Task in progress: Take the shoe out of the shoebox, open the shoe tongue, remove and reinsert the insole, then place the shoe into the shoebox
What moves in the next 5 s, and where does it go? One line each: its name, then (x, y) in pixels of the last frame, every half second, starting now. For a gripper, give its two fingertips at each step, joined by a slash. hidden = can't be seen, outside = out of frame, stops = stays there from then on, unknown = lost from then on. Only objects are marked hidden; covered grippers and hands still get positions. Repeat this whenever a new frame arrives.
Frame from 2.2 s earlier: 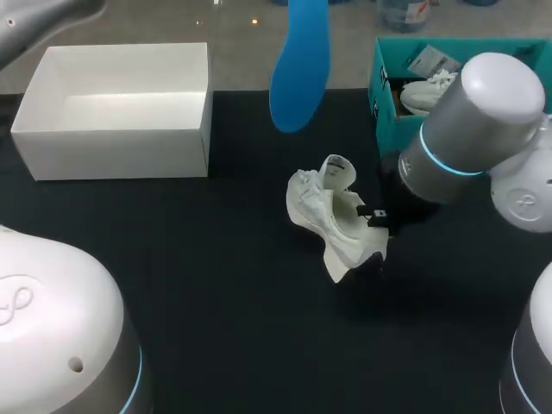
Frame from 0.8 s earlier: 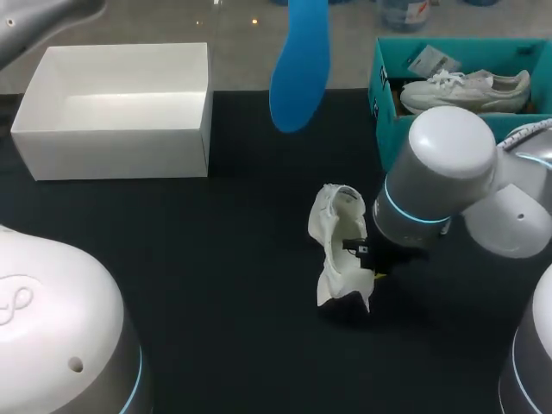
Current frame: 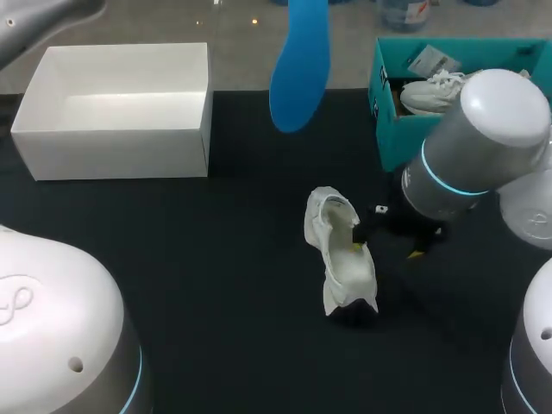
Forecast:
robot's right gripper: (359, 247)/(404, 253) (369, 247)/(414, 254) (355, 219)/(394, 236) (362, 195)/(392, 223) (360, 172)/(378, 206) (332, 161)/(349, 196) (319, 158)/(334, 191) (324, 149)/(333, 184) (323, 136)/(323, 178) (316, 127)/(315, 172) (320, 127)/(319, 173)

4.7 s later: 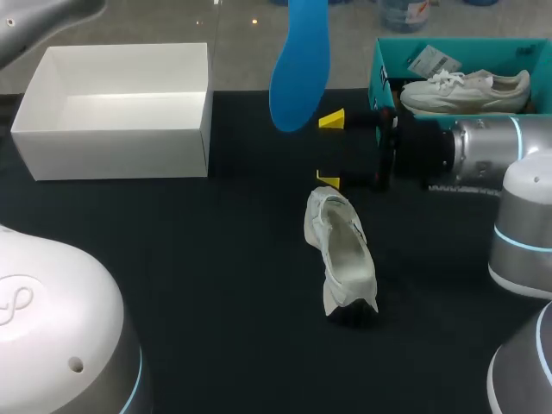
blue and black insole: (303, 59) (303, 59) (303, 59) (281, 62) (258, 92) (254, 110) (249, 118) (242, 123) (239, 132) (249, 151) (247, 150)
robot's left gripper: outside outside outside outside (242, 56)/(242, 56) (236, 78)/(235, 78) (235, 79)/(235, 79) (213, 83)/(212, 85) (222, 123)/(221, 126) (227, 132)/(226, 135) (227, 132)/(226, 135)

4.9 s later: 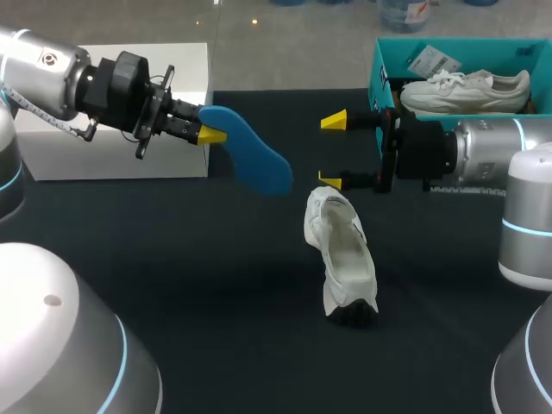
blue and black insole: (249, 151) (235, 144) (260, 155) (285, 166) (312, 164) (315, 163) (312, 161) (309, 160) (309, 160) (309, 160) (312, 181)
robot's left gripper: (227, 132)/(226, 135) (213, 131)/(212, 135) (228, 150)/(227, 154) (269, 160)/(269, 164) (300, 162)/(299, 165) (294, 161)/(293, 165) (295, 154)/(289, 177) (266, 126)/(246, 180) (275, 109)/(242, 158) (280, 107)/(240, 152) (292, 98)/(245, 133)
robot's right gripper: (321, 127)/(319, 173) (321, 127)/(319, 173) (321, 127)/(319, 173) (320, 127)/(319, 173) (320, 131)/(319, 170) (319, 149)/(319, 152) (319, 150)/(319, 152) (319, 150)/(319, 152) (319, 150)/(319, 152) (319, 150)/(319, 152) (320, 169)/(320, 171)

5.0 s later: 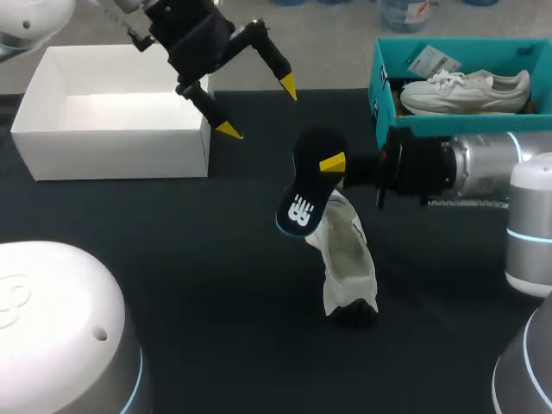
robot's left gripper: (292, 98)/(245, 133) (314, 101)/(262, 127) (317, 100)/(263, 124) (319, 103)/(264, 123) (286, 91)/(239, 127) (250, 122)/(218, 167) (237, 127)/(221, 178) (238, 141)/(230, 188) (281, 152)/(270, 197) (306, 153)/(294, 197) (308, 161)/(301, 183)

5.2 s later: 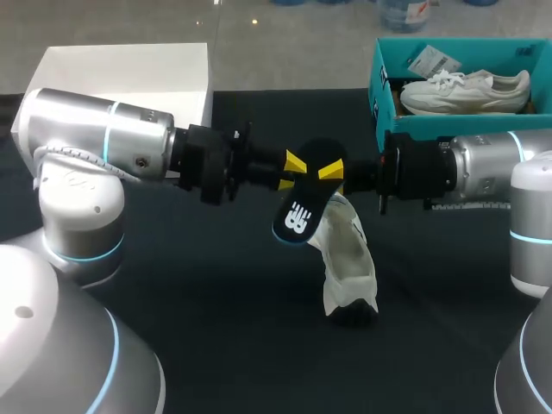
blue and black insole: (310, 189) (310, 188) (304, 192) (298, 195) stops
robot's left gripper: (305, 170)/(303, 179) (304, 173)/(304, 175) (298, 174)/(297, 176) (289, 180)/(288, 182) stops
robot's right gripper: (319, 177)/(319, 180) (319, 177)/(319, 179) (332, 169)/(335, 196) (358, 149)/(373, 190) (359, 147)/(375, 187) (359, 147)/(375, 188) (359, 149)/(377, 187) (390, 155)/(417, 179) (459, 172)/(485, 188) (476, 174)/(509, 182) (498, 178)/(526, 181)

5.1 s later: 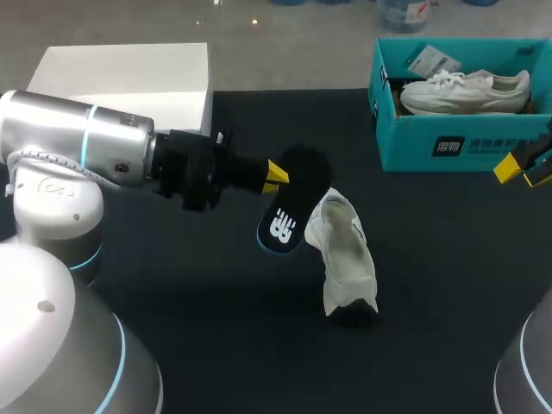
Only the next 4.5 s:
blue and black insole: (296, 198) (295, 198) (295, 198) (295, 214) (292, 260) (314, 273) (325, 279) (327, 278) (331, 276) (342, 282)
robot's left gripper: (287, 180)/(286, 182) (287, 180)/(286, 182) (287, 180)/(286, 182) (288, 196)/(287, 198) (289, 242)/(287, 244) (308, 258)/(307, 259) (314, 266)/(313, 268) (316, 262)/(315, 264) (320, 260)/(319, 261) (330, 265)/(329, 267)

